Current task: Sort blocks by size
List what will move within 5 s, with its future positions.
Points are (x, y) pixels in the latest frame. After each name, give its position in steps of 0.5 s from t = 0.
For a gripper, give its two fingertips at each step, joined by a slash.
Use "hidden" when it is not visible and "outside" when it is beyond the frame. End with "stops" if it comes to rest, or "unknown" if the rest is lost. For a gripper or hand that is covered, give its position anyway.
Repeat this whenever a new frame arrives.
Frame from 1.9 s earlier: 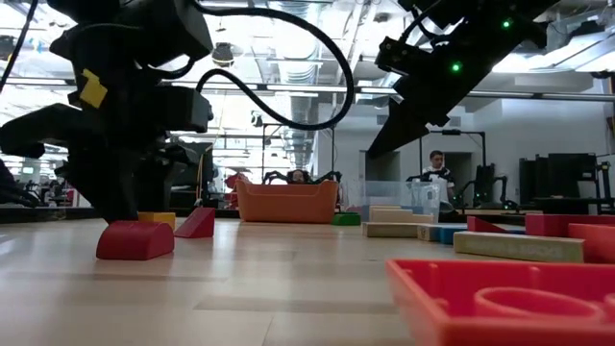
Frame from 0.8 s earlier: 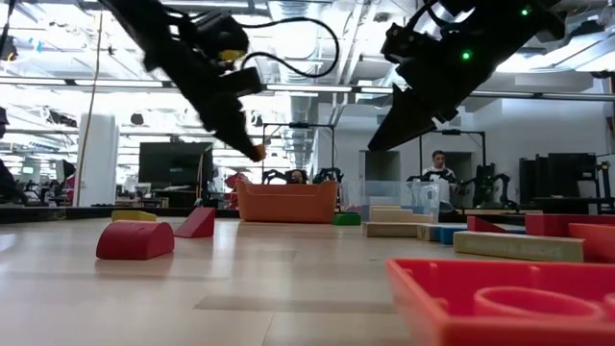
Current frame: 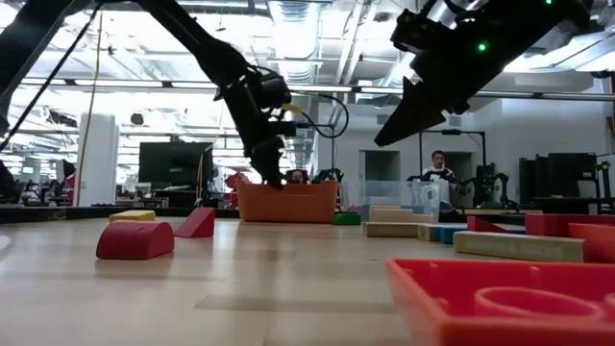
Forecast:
green block: (346, 219) (346, 219) (346, 219) (346, 219) (338, 221) (327, 222) (314, 224) (302, 223) (301, 222) (285, 221) (254, 218)
robot's left gripper: (274, 186)/(278, 189) (293, 139)/(289, 138) (240, 110)/(237, 106) (217, 119)/(214, 118) (219, 117)/(216, 116) (218, 119)/(215, 118) (219, 117)/(217, 115) (206, 133)/(203, 133) (205, 134)/(201, 134) (205, 135)/(200, 135) (209, 137)/(204, 135)
robot's right gripper: (378, 143)/(385, 140) (366, 157)/(374, 153) (334, 192)/(347, 189) (329, 199)/(343, 197) (333, 210)/(344, 209) (322, 176)/(325, 179) (315, 200)/(308, 196) (323, 217)/(314, 209) (307, 197)/(298, 192) (311, 226)/(301, 218) (307, 204)/(300, 198)

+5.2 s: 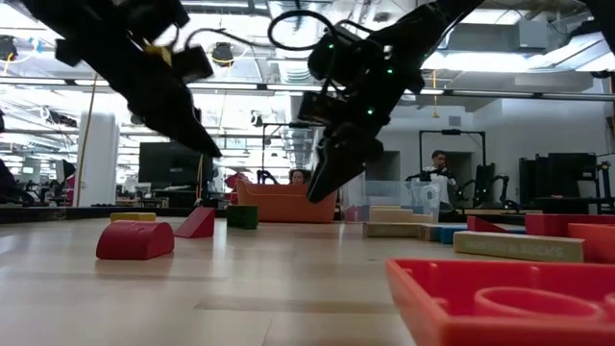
green block: (242, 217) (242, 217) (243, 217) (251, 201) (273, 155) (268, 192) hidden hidden hidden hidden hidden
yellow block: (133, 219) (133, 219) (133, 219) (133, 219) (133, 219) (133, 219) (133, 219) (133, 219) (134, 219) (140, 219) (187, 191)
robot's left gripper: (220, 156)/(218, 155) (251, 187)/(241, 193) (249, 217)/(233, 224) (248, 204)/(244, 206) (273, 154)/(274, 155) (266, 170)/(270, 171) (228, 170)/(219, 170) (165, 181)/(152, 182) (153, 210)/(127, 211) (151, 225)/(123, 232) (194, 204)/(186, 210)
robot's right gripper: (314, 198)/(310, 194) (349, 184)/(348, 179) (361, 177)/(362, 172) (361, 174)/(366, 168) (359, 173)/(366, 166) (362, 174)/(367, 167) (360, 172)/(368, 165) (356, 164)/(363, 159) stops

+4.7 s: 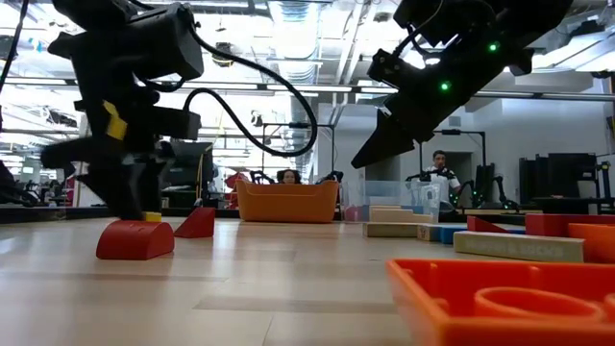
yellow block: (142, 219) (216, 173) (263, 163) (266, 190) hidden hidden hidden hidden hidden hidden hidden
red triangular block: (197, 224) (197, 224) (197, 224) (197, 224) (197, 224) (197, 224) (197, 224) (197, 224) (200, 218) (218, 191) (232, 169)
robot's left gripper: (155, 221)/(139, 229) (236, 181)/(234, 184) (262, 156)/(265, 156) (263, 157)/(268, 157) (235, 169)/(231, 168) (233, 185)/(235, 186) (219, 193)/(223, 187) (221, 210)/(230, 209) (211, 229)/(223, 231) (214, 222)/(220, 225) (259, 174)/(265, 173)

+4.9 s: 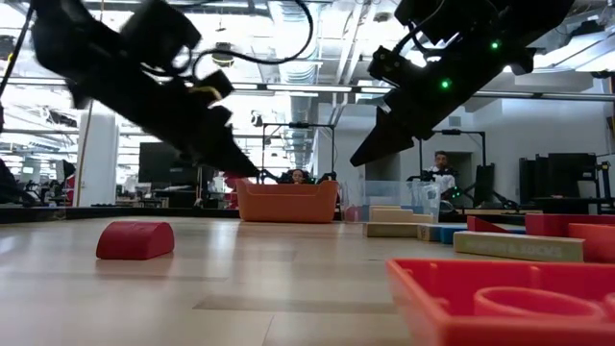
long natural wood block: (396, 230) (396, 230) (396, 230) (396, 230) (397, 230) (398, 230) (398, 230) (379, 192) (376, 166) (384, 188) (386, 204)
robot's left gripper: (251, 174)/(257, 174) (282, 154)/(288, 152) (278, 177)/(288, 176) (293, 143)/(299, 142) (264, 123)/(267, 121) (248, 108)/(248, 102) (246, 107)/(247, 102) (246, 107)/(248, 101) (243, 111)/(245, 106) stops
robot's right gripper: (353, 162)/(361, 158) (352, 160)/(360, 157) (354, 163)/(362, 159) (381, 196)/(374, 189) (387, 220)/(381, 211) (402, 236)/(393, 229) (412, 243)/(406, 239) (381, 200)/(378, 196) (368, 155)/(371, 151) (379, 178)/(384, 174) (374, 159)/(370, 159)

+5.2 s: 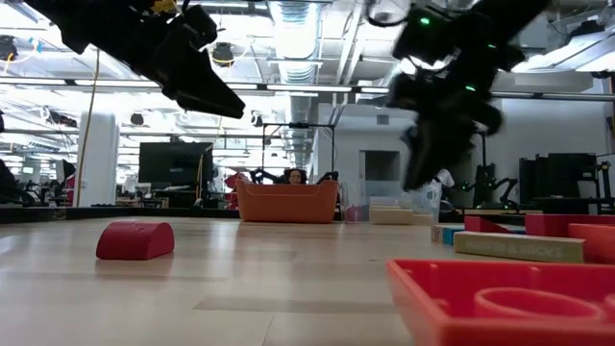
long natural wood block: (465, 233) (465, 233) (478, 222) (474, 231) (437, 200) (404, 164) (400, 195) (404, 201) stops
robot's right gripper: (414, 188)/(404, 189) (449, 212)/(436, 214) (464, 236)/(453, 233) (458, 239)/(450, 235) (416, 200)/(413, 198) (369, 139)/(373, 137) (376, 179)/(383, 178) (380, 136)/(377, 141) (436, 168)/(423, 178) (474, 204)/(453, 207) (480, 236)/(461, 232)

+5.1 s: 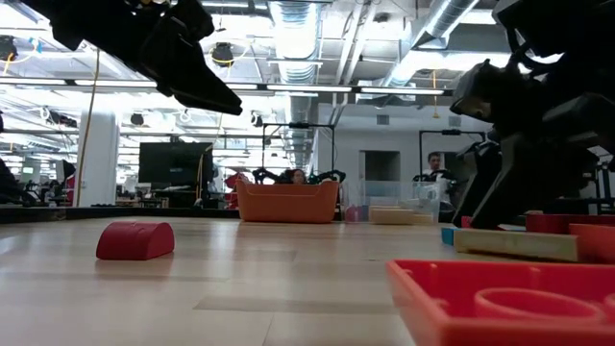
red triangular block: (480, 228) (436, 192) (392, 156) (385, 165) (387, 185) (388, 201) stops
long blue block: (485, 235) (483, 235) (481, 234) (480, 234) (480, 234) (480, 234) (480, 234) (475, 230) (451, 210) (426, 191) (411, 179)
robot's left gripper: (241, 111)/(240, 104) (239, 113)/(237, 108) (251, 126)/(251, 123) (251, 128)/(252, 125) (250, 129)/(250, 127) (248, 132)/(247, 130) (246, 135)/(245, 133) (246, 135)/(245, 134) (246, 135)/(245, 133) (245, 135)/(245, 134) (253, 125)/(254, 123)
robot's right gripper: (480, 237)/(462, 232) (437, 180)/(427, 178) (367, 134)/(374, 131) (373, 173)/(383, 172) (356, 147)/(359, 148) (396, 178)/(390, 184) (438, 207)/(425, 204) (452, 219)/(440, 218) (463, 251)/(450, 244) (447, 238)/(441, 235) (370, 157)/(375, 154)

